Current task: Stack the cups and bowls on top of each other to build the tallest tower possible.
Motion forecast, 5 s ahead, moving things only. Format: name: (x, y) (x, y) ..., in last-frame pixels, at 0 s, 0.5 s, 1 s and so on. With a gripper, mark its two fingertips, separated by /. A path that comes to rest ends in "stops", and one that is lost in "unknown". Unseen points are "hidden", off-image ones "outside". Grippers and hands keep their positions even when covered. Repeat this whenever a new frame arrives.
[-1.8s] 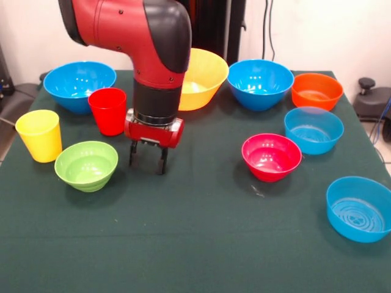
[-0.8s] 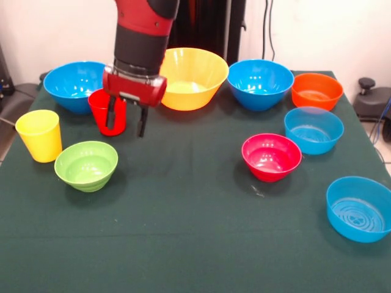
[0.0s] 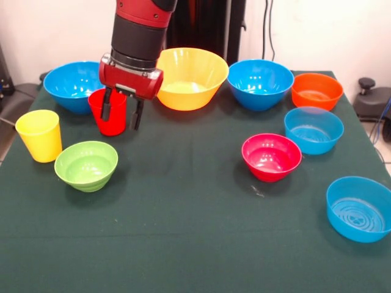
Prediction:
robot gripper: (104, 120)/(134, 129) (104, 120)/(134, 129) (104, 120)/(134, 129) (103, 118)/(133, 128) (103, 114)/(133, 124) (103, 104)/(133, 115) (102, 96)/(132, 106) (103, 95)/(132, 105) (103, 95)/(132, 105) (104, 96)/(134, 106) (105, 96)/(135, 106)

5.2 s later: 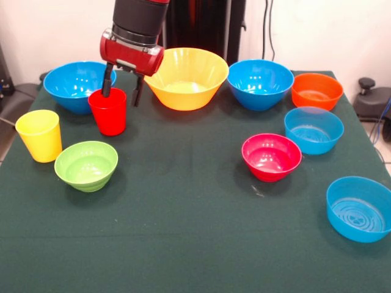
robot gripper: (105, 96)/(135, 106) (101, 96)/(130, 106) (103, 101)/(131, 112) (109, 105)/(137, 114) (114, 105)/(142, 114) (112, 101)/(140, 111) (100, 70)/(129, 81) (90, 63)/(119, 74) (100, 74)/(128, 84) (106, 80)/(135, 91) (125, 83)/(154, 92)

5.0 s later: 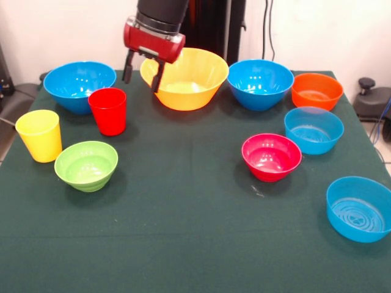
robot gripper: (125, 83)/(154, 92) (133, 90)/(161, 98) (128, 95)/(158, 101) (139, 97)/(170, 100) (146, 97)/(176, 100) (153, 100)/(184, 101) (158, 99)/(188, 97) (163, 100)/(192, 96) (165, 98)/(193, 94) (157, 89)/(187, 88) (142, 79)/(172, 81)

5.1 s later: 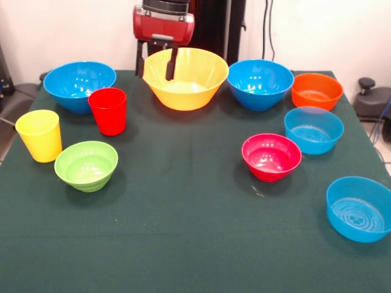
robot gripper: (139, 77)/(169, 79) (135, 73)/(164, 76) (131, 73)/(160, 75) (138, 74)/(167, 75) (150, 73)/(177, 73) (147, 75)/(174, 75) (136, 76)/(163, 77) (137, 82)/(164, 83) (141, 89)/(166, 89) (139, 91)/(164, 91) (131, 89)/(156, 90)

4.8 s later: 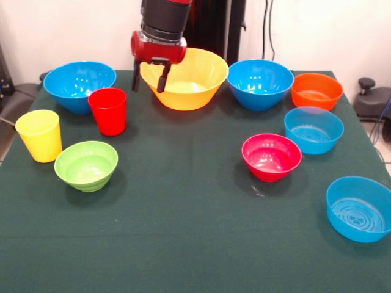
robot gripper: (135, 91)/(160, 92) (123, 84)/(149, 86) (140, 81)/(164, 82) (163, 82)/(186, 82) (168, 82)/(190, 80) (166, 81)/(188, 79) (170, 81)/(191, 81) (169, 82)/(190, 82) (157, 80)/(179, 80) stops

